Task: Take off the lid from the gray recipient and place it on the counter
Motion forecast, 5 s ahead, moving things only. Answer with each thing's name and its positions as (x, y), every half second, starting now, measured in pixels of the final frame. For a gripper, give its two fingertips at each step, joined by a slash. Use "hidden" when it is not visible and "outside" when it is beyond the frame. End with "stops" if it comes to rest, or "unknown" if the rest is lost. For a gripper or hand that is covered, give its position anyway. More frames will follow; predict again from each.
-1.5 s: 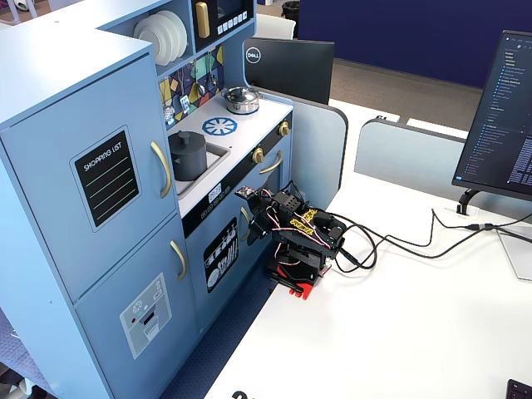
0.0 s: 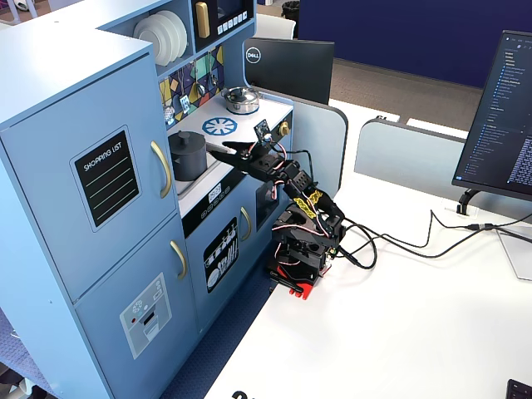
gray pot lid: (186, 141) (186, 141) (186, 141) (186, 141) (190, 136) (200, 124) (209, 112) (235, 114) (233, 127) (233, 136) (234, 136)
black robot gripper: (209, 152)/(223, 143) (196, 150)/(210, 140) (183, 148)/(197, 137) (175, 146)/(186, 136) (179, 138)/(186, 132) (191, 123)/(197, 118) (203, 109)/(209, 105) (228, 111)/(235, 108) (226, 124)/(234, 121) (224, 133)/(234, 129) (221, 133)/(239, 126)

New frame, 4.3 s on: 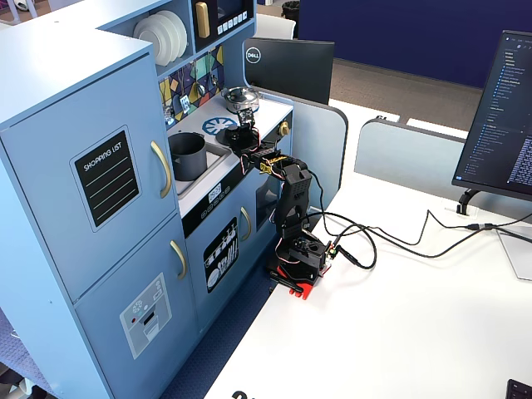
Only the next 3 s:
black robot gripper: (225, 132)/(233, 129) (221, 135)/(236, 128) (220, 130)/(243, 124) (250, 181)/(252, 175) (249, 218)/(248, 212) (248, 247)/(245, 242) (248, 248)/(245, 243)

